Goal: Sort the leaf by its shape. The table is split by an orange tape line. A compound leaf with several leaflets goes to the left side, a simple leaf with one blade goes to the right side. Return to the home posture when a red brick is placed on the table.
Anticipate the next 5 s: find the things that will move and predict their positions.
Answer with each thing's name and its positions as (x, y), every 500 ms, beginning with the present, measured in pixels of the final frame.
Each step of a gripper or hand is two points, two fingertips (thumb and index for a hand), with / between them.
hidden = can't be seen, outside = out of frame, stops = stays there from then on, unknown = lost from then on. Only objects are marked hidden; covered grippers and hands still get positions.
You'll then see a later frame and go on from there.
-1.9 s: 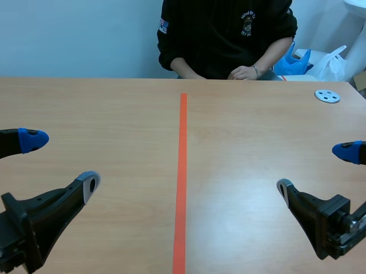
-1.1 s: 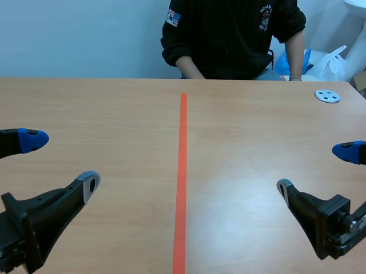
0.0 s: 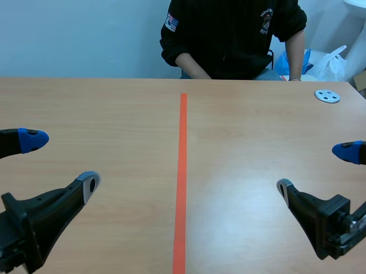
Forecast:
white card with ginkgo leaf: hidden (224, 75) (190, 150) (183, 172) stops
hand on the left: outside (221, 90)/(220, 104) (208, 152)/(172, 165) (206, 173)/(159, 177) (207, 134)/(178, 138) (209, 83)/(202, 91) outside outside (271, 25)/(271, 31) outside outside
hand on the right: outside outside outside outside outside (289, 84)/(295, 92) outside outside outside (281, 79)/(285, 85) (280, 79)/(285, 86)
robot's left gripper: (42, 139)/(88, 171) (42, 139)/(88, 171) (42, 139)/(88, 171) (42, 139)/(88, 171) (42, 139)/(88, 171) (42, 139)/(88, 171) (50, 154)/(93, 189) (82, 165)/(117, 195) (136, 172)/(166, 202) (165, 158)/(196, 185) (174, 158)/(194, 176)
robot's right gripper: (283, 187)/(334, 155) (283, 187)/(334, 155) (283, 187)/(334, 155) (283, 187)/(334, 155) (283, 187)/(334, 155) (274, 173)/(320, 139) (269, 176)/(313, 144) (269, 177)/(313, 145) (273, 175)/(318, 142) (279, 171)/(324, 139) (279, 171)/(324, 139)

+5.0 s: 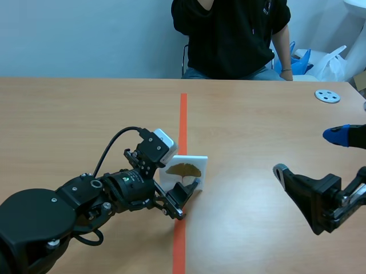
white card with ginkgo leaf: (183, 173) (182, 168) (193, 155) (119, 117) (77, 124) (35, 131) (38, 144) (42, 147) stops
white card with branched leaf: hidden hidden hidden hidden hidden (262, 77) hidden hidden hidden (267, 77) (246, 95)
hand on the left: outside outside outside outside outside (251, 64)/(252, 73) (237, 79)/(234, 84) (244, 79)/(239, 84) (249, 75)/(246, 81) (253, 74)/(252, 80) (240, 97)/(229, 101)
hand on the right: (280, 79)/(285, 86) (281, 79)/(285, 85) (281, 78)/(287, 84) (285, 78)/(289, 84) (280, 78)/(288, 82) (276, 78)/(287, 81) (261, 79)/(266, 84) (256, 81)/(260, 85) (259, 72)/(265, 74) (263, 69)/(274, 70) (266, 72)/(282, 72)
robot's left gripper: (174, 158)/(194, 176) (180, 166)/(182, 168) (192, 152)/(193, 152) (120, 115)/(120, 115) (59, 122)/(59, 122) (36, 128)/(36, 128) (39, 140)/(40, 140) (25, 137)/(50, 136) (31, 111)/(72, 120) (82, 121)/(123, 148) (87, 155)/(130, 187)
robot's right gripper: (279, 171)/(324, 139) (279, 171)/(324, 139) (279, 171)/(324, 139) (282, 169)/(327, 138) (290, 163)/(336, 132) (290, 163)/(336, 132) (290, 163)/(336, 132) (290, 163)/(336, 132) (293, 161)/(341, 130) (300, 160)/(348, 129) (298, 163)/(345, 131)

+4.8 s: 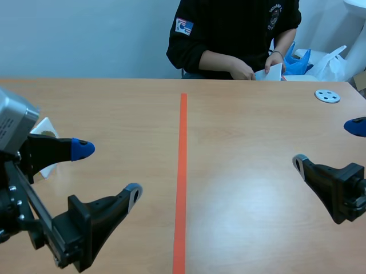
white card with branched leaf: (268, 77) (213, 122) (178, 176) (174, 218) (174, 218) (174, 218) (174, 218) (174, 218) (174, 218) (181, 206) (191, 185)
hand on the left: (254, 75)/(253, 82) (219, 130)/(193, 131) (199, 186)/(153, 189) (203, 209)/(144, 217) (208, 194)/(140, 195) outside outside outside outside outside (206, 79)/(201, 86)
robot's left gripper: (90, 151)/(132, 183) (81, 150)/(125, 179) (80, 148)/(125, 177) (80, 148)/(125, 176) (80, 148)/(125, 177) (74, 147)/(118, 173) (75, 145)/(119, 171) (75, 145)/(119, 172) (75, 145)/(119, 172) (75, 141)/(119, 167) (75, 141)/(119, 167)
robot's right gripper: (298, 162)/(345, 131) (298, 166)/(344, 134) (292, 177)/(337, 144) (290, 182)/(335, 151) (289, 182)/(334, 151) (276, 195)/(317, 159) (231, 214)/(265, 169) (194, 230)/(225, 184) (174, 234)/(192, 204) (182, 220)/(185, 216) (194, 192)/(196, 189)

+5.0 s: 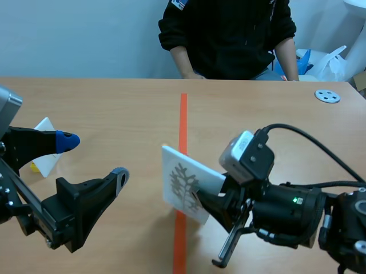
white card with branched leaf: (191, 185) (247, 165) (303, 145) (347, 131) (342, 137) (338, 142) stops
hand on the left: (206, 79)/(201, 86) (207, 80)/(202, 86) (208, 80)/(202, 87) (209, 80)/(203, 87) (210, 80)/(203, 87) (209, 80)/(203, 87) (207, 80)/(201, 87) (210, 80)/(206, 87) (221, 81)/(216, 87) stops
hand on the right: outside outside outside outside outside (291, 77)/(296, 81) (326, 77)/(333, 81) (270, 81)/(274, 87) (254, 81)/(257, 86) stops
robot's right gripper: (194, 192)/(196, 189) (270, 138)/(272, 136) (337, 120)/(339, 120) (358, 136)/(361, 136) (340, 140)/(343, 140) (325, 138)/(359, 139) (327, 130)/outside (326, 144)/outside (272, 161)/(328, 134) (259, 168)/(314, 141) (268, 171)/(323, 141)

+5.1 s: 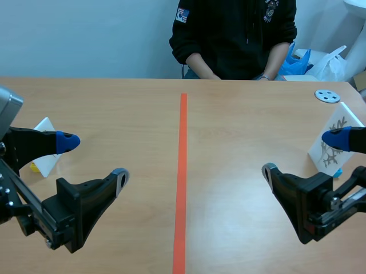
narrow white card with slender leaf: hidden hidden (226, 78) (208, 119) (190, 161) (179, 186) stops
hand on the left: (222, 81)/(217, 87) (226, 81)/(221, 87) (222, 89)/(218, 105) (216, 120)/(194, 132) (210, 152)/(170, 159) (207, 154)/(164, 159) (208, 114)/(185, 120) (209, 81)/(201, 89) (209, 81)/(202, 89) (209, 81)/(201, 89) (213, 82)/(205, 91)
hand on the right: (256, 81)/(259, 86) (249, 80)/(253, 84) outside outside outside outside outside outside outside outside outside
robot's left gripper: (75, 142)/(119, 168) (75, 142)/(119, 169) (75, 142)/(119, 169) (75, 142)/(119, 169) (74, 142)/(119, 168) (74, 144)/(119, 172) (85, 145)/(125, 181) (111, 173)/(144, 202) (151, 169)/(181, 201) (161, 173)/(184, 199) (179, 175)/(191, 188)
robot's right gripper: (268, 171)/(323, 141) (272, 178)/(325, 151) (272, 178)/(325, 150) (272, 178)/(325, 150) (272, 178)/(325, 150) (272, 178)/(325, 150) (271, 174)/(325, 147) stops

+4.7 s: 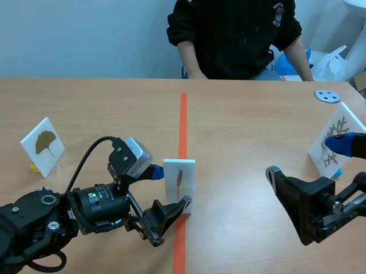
narrow white card with slender leaf: (179, 186) (179, 186) (180, 186) (184, 179) (105, 151) (45, 151) (18, 166) (11, 173) stops
hand on the left: (209, 82)/(201, 90) (216, 83)/(208, 91) (224, 84)/(216, 93) (220, 82)/(214, 89) (218, 80)/(213, 87) (221, 79)/(216, 85) (225, 79)/(219, 85) stops
hand on the right: outside outside (290, 84)/(297, 88) (312, 65)/(319, 64) (314, 78)/(327, 81) (262, 80)/(268, 82) (251, 79)/(256, 83) (252, 78)/(257, 82) stops
robot's left gripper: (167, 174)/(186, 194) (180, 176)/(189, 185) (183, 180)/(185, 182) (190, 174)/(191, 174) (113, 147)/(114, 147) (44, 144)/(45, 144) (18, 160)/(19, 160) (12, 167)/(15, 167) (1, 168)/(26, 165) outside/(20, 129) outside/(44, 106)
robot's right gripper: (272, 174)/(326, 146) (272, 174)/(326, 146) (272, 174)/(326, 146) (272, 174)/(326, 146) (280, 170)/(335, 142) (290, 163)/(347, 136) (290, 163)/(347, 136) (290, 163)/(347, 136) (290, 163)/(347, 136) (290, 163)/(347, 136) (295, 162)/(352, 135)

